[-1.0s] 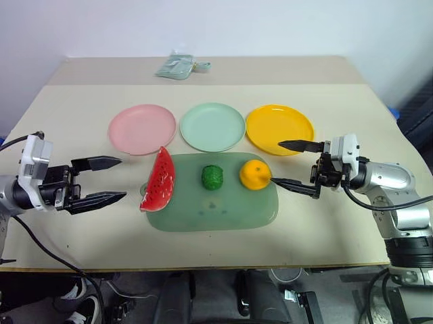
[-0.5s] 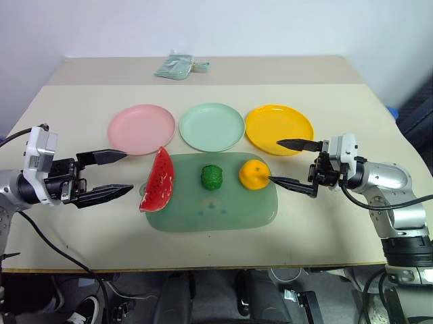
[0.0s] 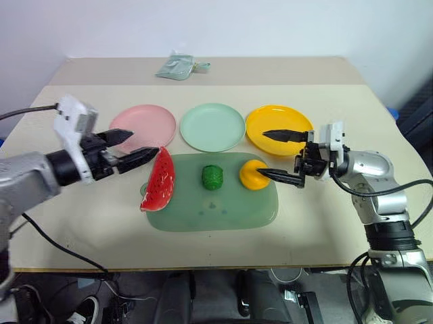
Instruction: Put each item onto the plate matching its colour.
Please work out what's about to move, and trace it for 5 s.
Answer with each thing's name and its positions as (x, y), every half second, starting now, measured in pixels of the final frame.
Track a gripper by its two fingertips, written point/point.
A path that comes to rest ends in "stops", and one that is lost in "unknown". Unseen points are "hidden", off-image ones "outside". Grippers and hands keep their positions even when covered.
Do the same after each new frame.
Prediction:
red watermelon slice: (158, 182) (158, 182) (159, 183) (167, 174) (170, 159) (161, 124) (138, 113) (140, 117) stops
left gripper: (134, 133)/(160, 149) (143, 154)/(171, 163) (145, 173)/(173, 178) (155, 173)/(170, 177) (156, 160)/(171, 163) (147, 126)/(160, 130) (128, 113)/(141, 115) (155, 97)/(176, 109) (189, 122)/(202, 150) (181, 140)/(190, 173) (164, 153)/(171, 188)
right gripper: (262, 134)/(256, 169) (260, 139)/(254, 173) (262, 139)/(254, 173) (262, 138)/(254, 172) (262, 138)/(254, 171) (260, 128)/(250, 162) (257, 122)/(244, 155) (261, 118)/(246, 150) (256, 120)/(242, 152) (235, 126)/(225, 159) (207, 148)/(200, 180)

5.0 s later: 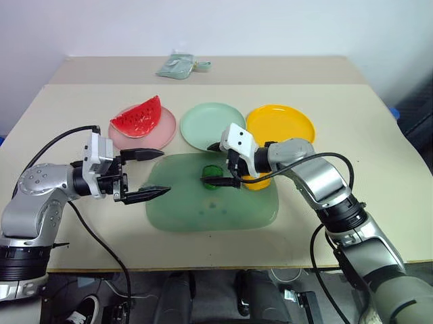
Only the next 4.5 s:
green bumpy lime: (212, 177) (211, 178) (206, 155) (202, 123) (200, 132) (199, 136) stops
yellow-orange round fruit: (255, 175) (255, 175) (255, 175) (255, 175) (255, 175) (255, 175) (255, 172) (267, 149) (284, 123) (279, 128)
left gripper: (164, 153)/(171, 188) (165, 156)/(173, 192) (163, 150)/(175, 180) (164, 144)/(179, 168) (174, 151)/(186, 179) (187, 164)/(194, 195) (190, 167)/(196, 198) (193, 154)/(205, 181) (199, 140)/(217, 164) (202, 146)/(218, 173)
right gripper: (207, 148)/(200, 180) (209, 165)/(204, 192) (208, 143)/(199, 165) (212, 112)/(200, 133) (226, 121)/(216, 145) (240, 148)/(236, 175) (250, 154)/(245, 180) (267, 136)/(256, 156) (290, 107)/(270, 120) (290, 103)/(267, 117)

